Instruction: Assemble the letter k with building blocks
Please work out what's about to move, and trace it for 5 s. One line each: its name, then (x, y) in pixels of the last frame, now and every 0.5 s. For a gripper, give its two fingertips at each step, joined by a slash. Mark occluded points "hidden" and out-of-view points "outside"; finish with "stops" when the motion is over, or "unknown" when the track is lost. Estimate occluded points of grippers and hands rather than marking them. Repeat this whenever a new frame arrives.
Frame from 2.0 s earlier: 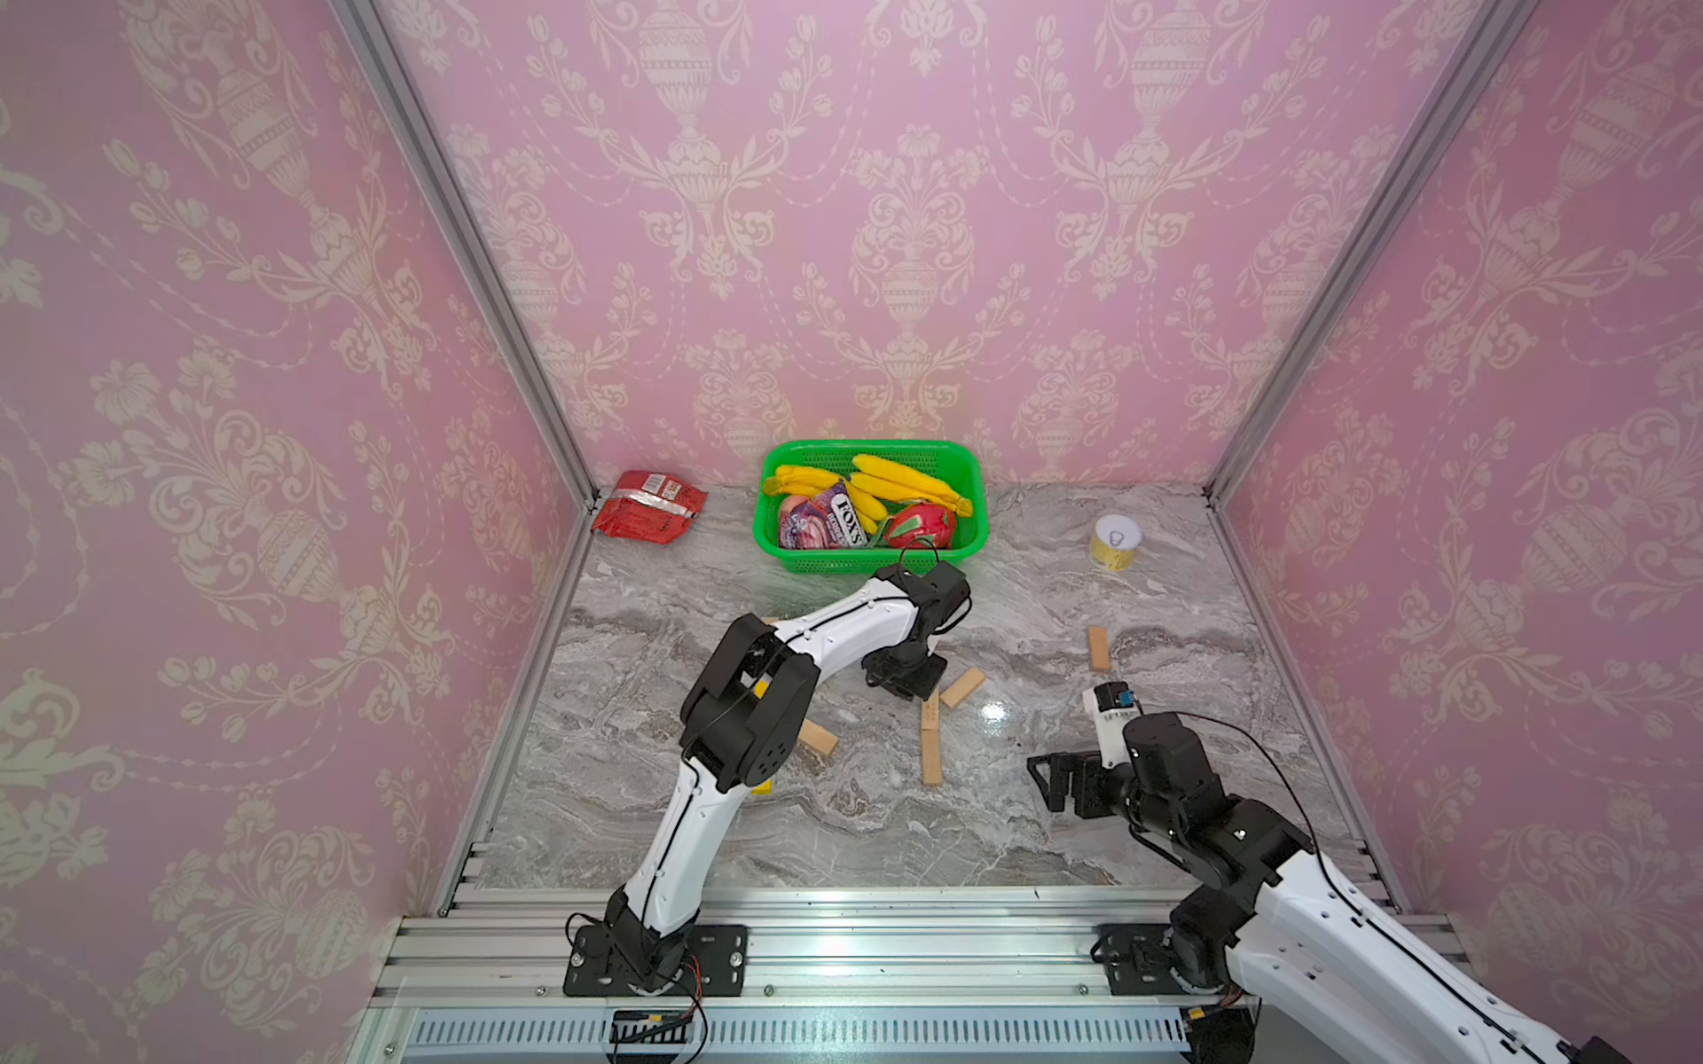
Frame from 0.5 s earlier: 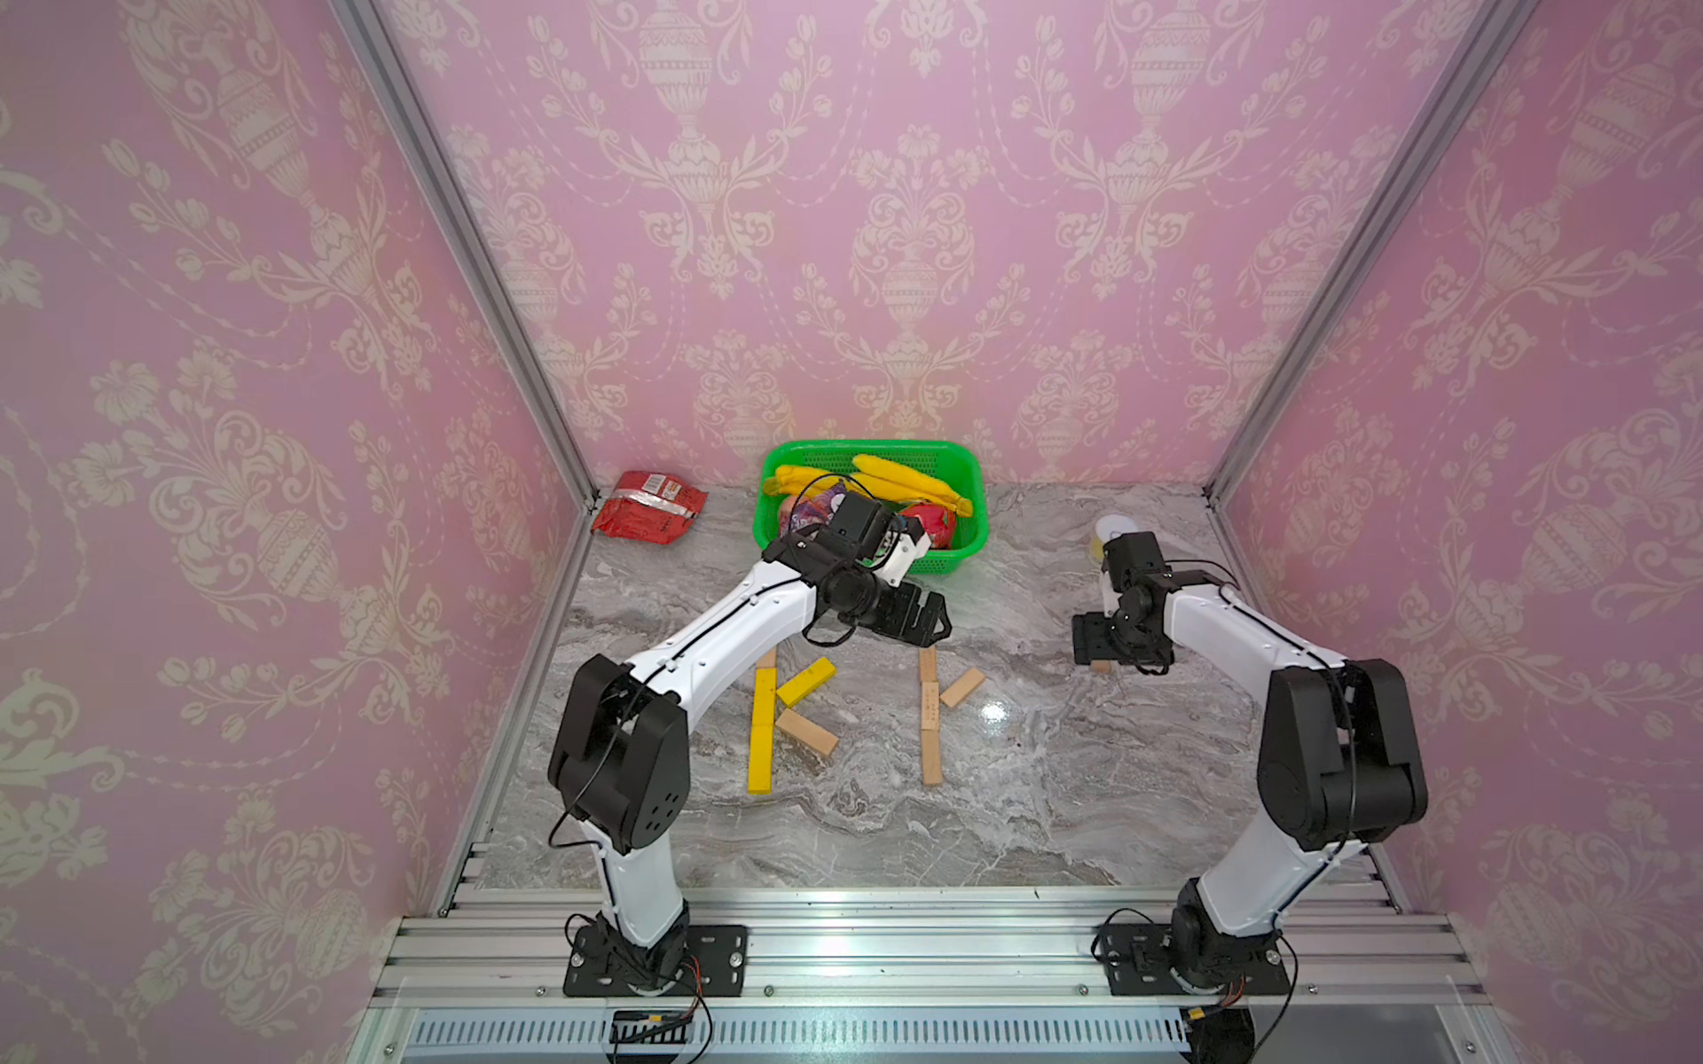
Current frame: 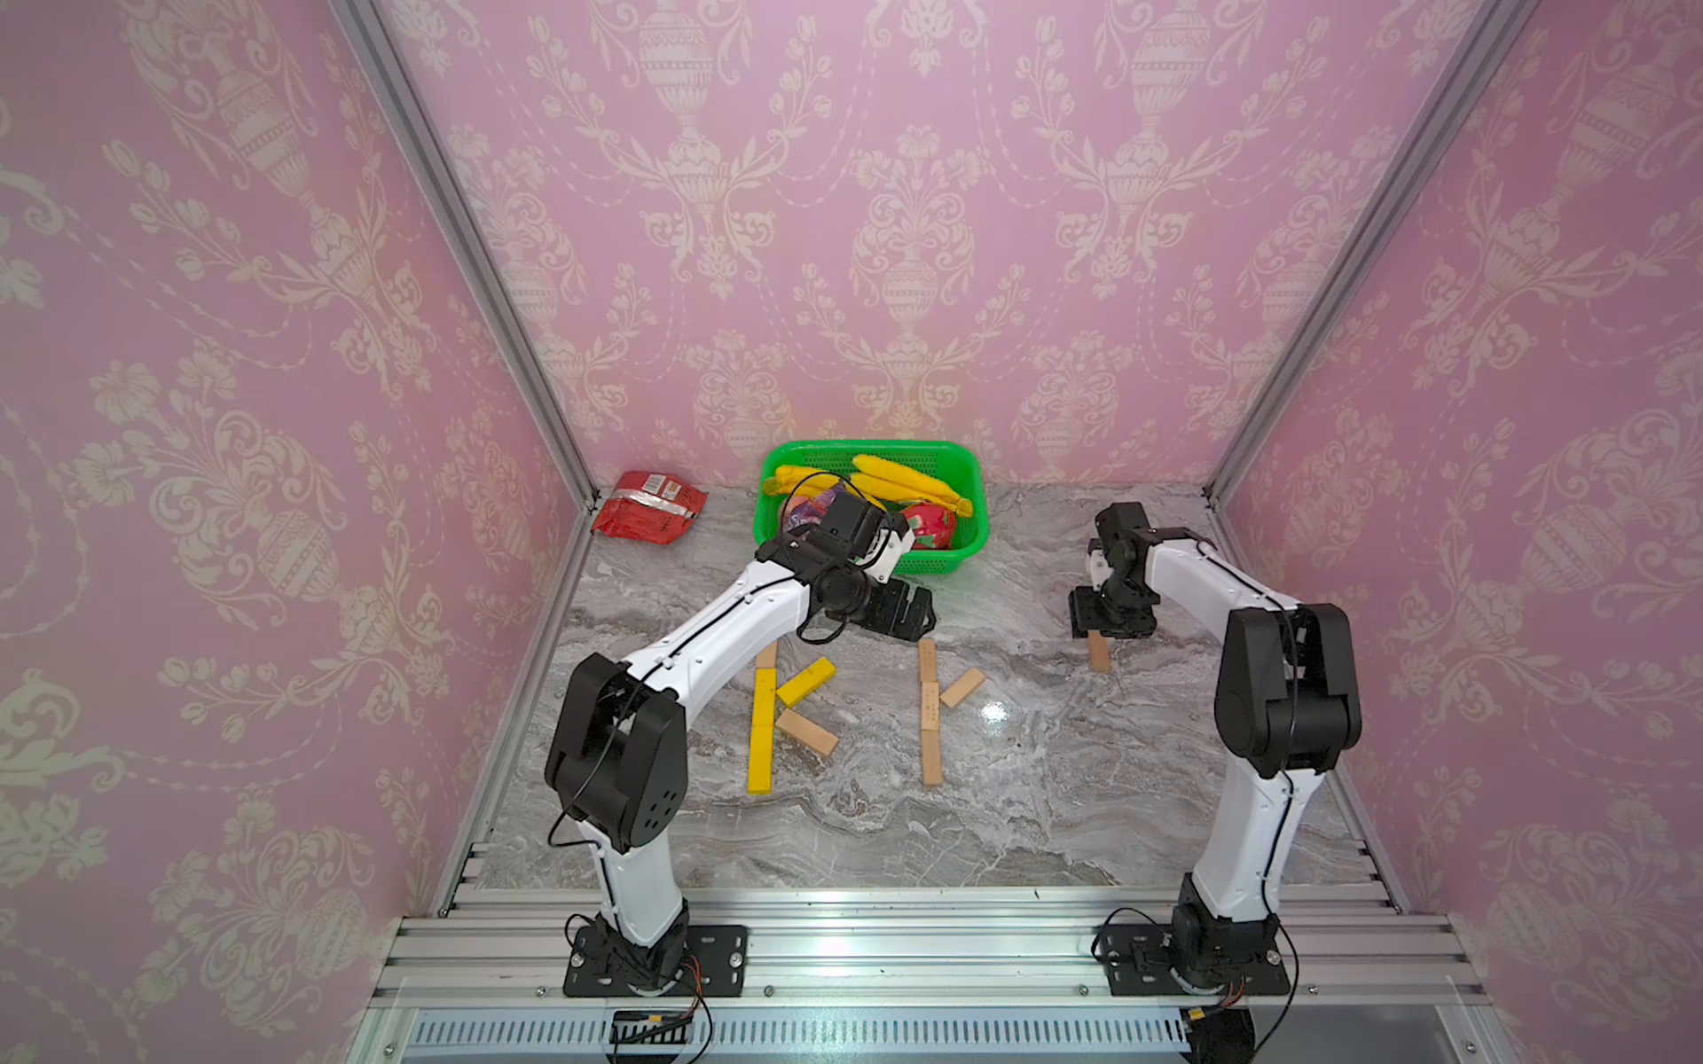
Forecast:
robot's left gripper: (875, 609)/(932, 624) (873, 608)/(931, 623) (871, 608)/(929, 624) (870, 612)/(928, 627) (869, 615)/(926, 630) (874, 616)/(930, 628) (827, 673)/(885, 684) stops
robot's right gripper: (1076, 634)/(1116, 634) (1081, 651)/(1118, 652) (1087, 662)/(1115, 663) (1089, 661)/(1109, 661) (1090, 665)/(1107, 664) (1050, 689)/(1066, 685) (1009, 723)/(1024, 714) (993, 763)/(1008, 752) (987, 767)/(1002, 756) (978, 758)/(992, 745) (978, 760)/(991, 748)

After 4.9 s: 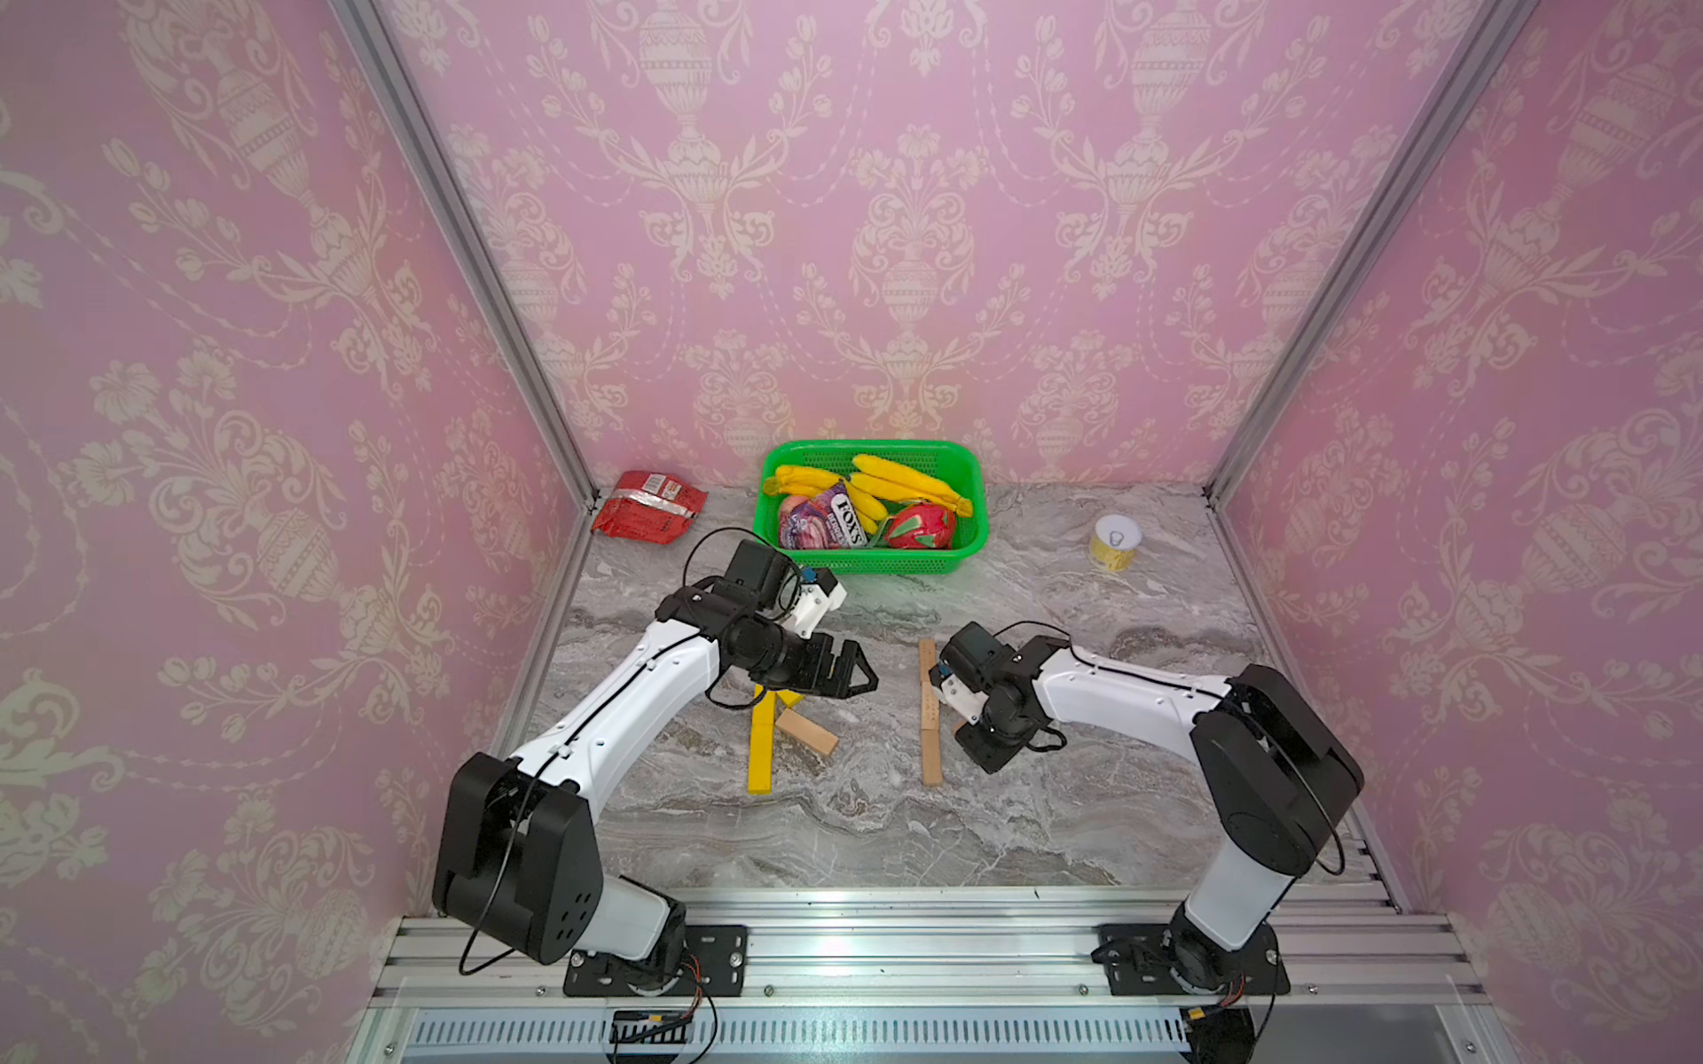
robot's left gripper: (823, 680)/(875, 685) (823, 680)/(875, 685) (823, 682)/(875, 686) (822, 681)/(874, 685) (822, 683)/(874, 687) (822, 683)/(874, 687) (822, 684)/(874, 687) (838, 688)/(861, 690) (875, 714)/(876, 714) (902, 706)/(903, 706) (910, 707)/(911, 707)
robot's right gripper: (978, 760)/(992, 747) (977, 759)/(989, 746) (973, 758)/(986, 745) (969, 754)/(982, 742) (962, 747)/(974, 735) (963, 747)/(975, 734) (964, 755)/(985, 735) (961, 736)/(993, 706) (1015, 738)/(1068, 722) (997, 751)/(1051, 742) (1007, 767)/(1060, 757)

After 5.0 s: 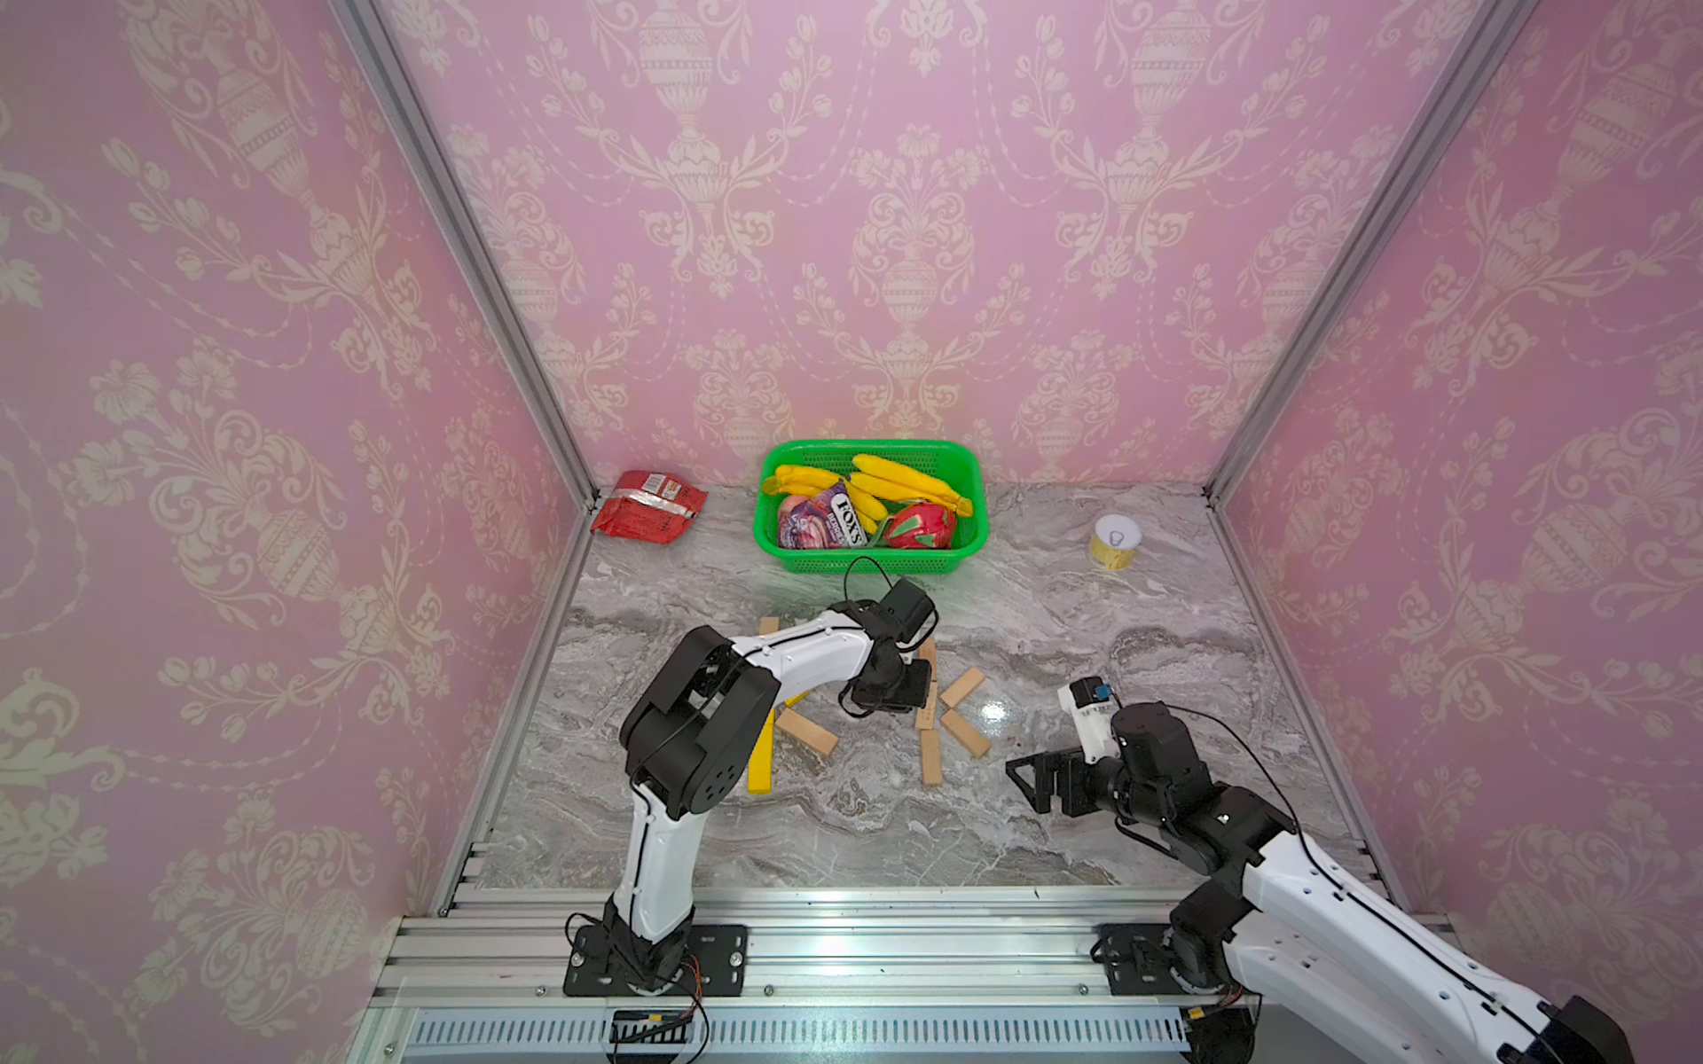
robot's left gripper: (910, 707)/(911, 707) (911, 706)/(913, 706) (912, 709)/(913, 709) (912, 719)/(914, 719) (914, 724)/(915, 724) (915, 727)/(916, 727) (917, 730)/(918, 730) (893, 721)/(916, 725) (776, 652)/(847, 665) (656, 672)/(727, 671) (668, 649)/(733, 648)
robot's right gripper: (1007, 768)/(1060, 757) (1007, 771)/(1058, 759) (1005, 775)/(1056, 763) (1004, 776)/(1056, 764) (1003, 777)/(1055, 765) (1003, 778)/(1054, 766) (1003, 778)/(1053, 766) (1002, 779)/(1052, 767) (1013, 761)/(1067, 750) (1081, 679)/(1157, 672) (1127, 684)/(1202, 693)

